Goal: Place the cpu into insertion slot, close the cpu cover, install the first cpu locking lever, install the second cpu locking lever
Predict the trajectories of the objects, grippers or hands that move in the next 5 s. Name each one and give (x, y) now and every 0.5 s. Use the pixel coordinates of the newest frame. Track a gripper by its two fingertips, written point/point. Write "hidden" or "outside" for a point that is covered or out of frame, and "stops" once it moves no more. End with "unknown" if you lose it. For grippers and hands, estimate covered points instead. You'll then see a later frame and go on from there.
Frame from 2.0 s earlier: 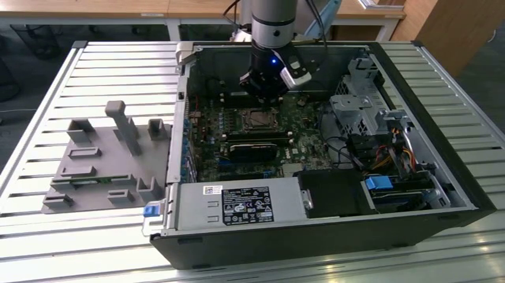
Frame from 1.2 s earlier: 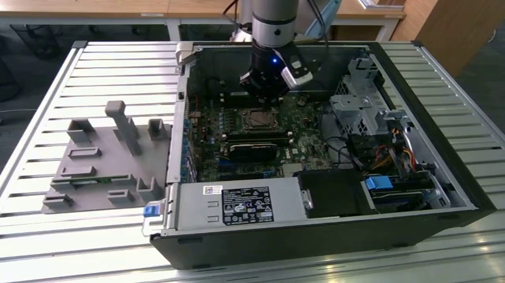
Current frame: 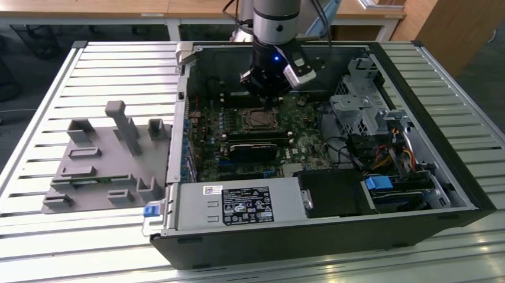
gripper: (267, 114)/(267, 114) (268, 118)/(268, 119) (267, 120)/(267, 120) (268, 124)/(267, 124) (266, 126)/(266, 126) (260, 126)/(260, 126) (258, 127)/(258, 127) stops

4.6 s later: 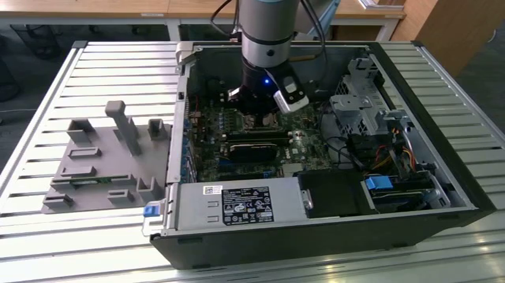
gripper: (257, 129)/(257, 129) (254, 127)/(254, 128) (253, 129)/(252, 129) (251, 130)/(251, 130) (251, 131)/(251, 131) (251, 132)/(251, 132) (250, 131)/(249, 131) (248, 132)/(247, 132) stops

